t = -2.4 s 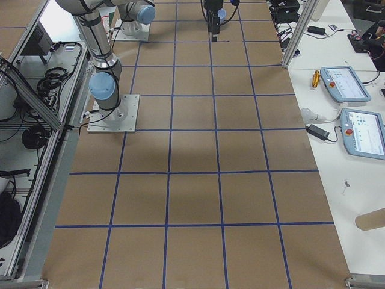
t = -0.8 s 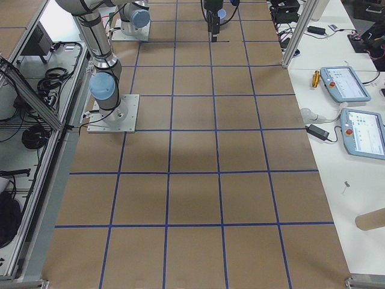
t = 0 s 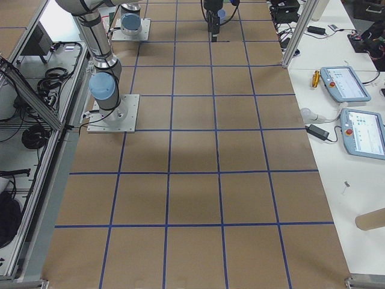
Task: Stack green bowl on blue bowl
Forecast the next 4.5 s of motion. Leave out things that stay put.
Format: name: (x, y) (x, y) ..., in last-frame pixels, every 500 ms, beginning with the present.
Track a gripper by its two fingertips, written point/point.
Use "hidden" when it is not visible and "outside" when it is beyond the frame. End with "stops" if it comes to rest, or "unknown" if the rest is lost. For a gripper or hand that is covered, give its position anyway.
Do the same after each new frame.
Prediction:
robot's left gripper: outside (203, 1)/(202, 2) (201, 4)/(200, 4) (203, 4)/(199, 6) outside/(200, 1) outside outside outside outside outside

